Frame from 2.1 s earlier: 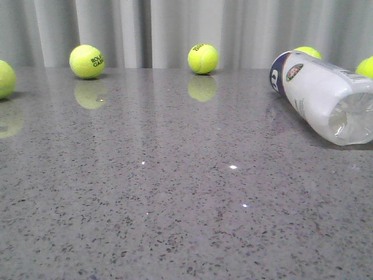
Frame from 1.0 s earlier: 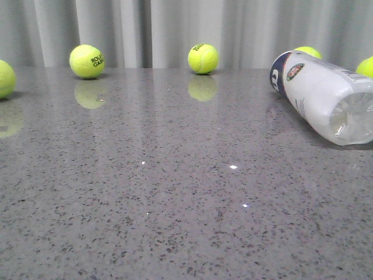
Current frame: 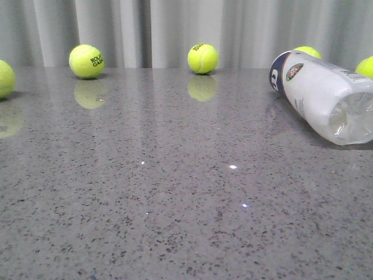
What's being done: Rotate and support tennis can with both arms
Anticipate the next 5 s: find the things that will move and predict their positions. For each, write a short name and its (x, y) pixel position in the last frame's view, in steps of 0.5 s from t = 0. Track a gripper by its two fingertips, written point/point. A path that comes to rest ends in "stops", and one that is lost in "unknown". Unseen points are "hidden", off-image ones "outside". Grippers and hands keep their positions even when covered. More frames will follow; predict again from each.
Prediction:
white Wilson tennis can: (322, 96) (321, 96) (316, 95) (310, 75) (264, 39) (220, 71) (214, 93) (213, 97) (212, 95) (209, 92) (208, 90)
robot's right gripper: outside (327, 8)/outside (289, 77)/(332, 82) (291, 65)/(325, 70) (236, 24)/(250, 13) (208, 81)/(205, 62) (205, 105)/(201, 86) (207, 111)/(201, 87) (209, 92)/(203, 68) (208, 57)/(209, 35) (238, 1)/outside

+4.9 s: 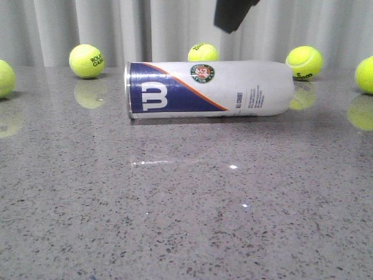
robot's left gripper: outside outside outside outside outside outside outside outside outside outside (1, 38)/outside
robot's right gripper: (227, 15)/outside outside outside outside outside outside stops

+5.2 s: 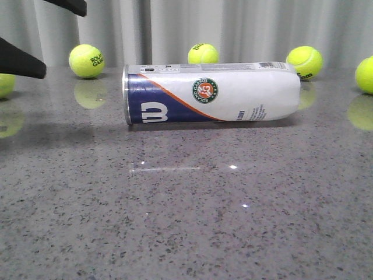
white Wilson tennis can: (210, 93) (209, 90) (206, 84) (202, 72) (114, 17) (24, 43) (15, 49) (26, 45) (32, 41) stops
robot's left gripper: (40, 63)/(69, 23) (114, 95)/(139, 58) (135, 97)/(153, 72) (146, 48)/(148, 45) outside outside outside outside outside outside outside

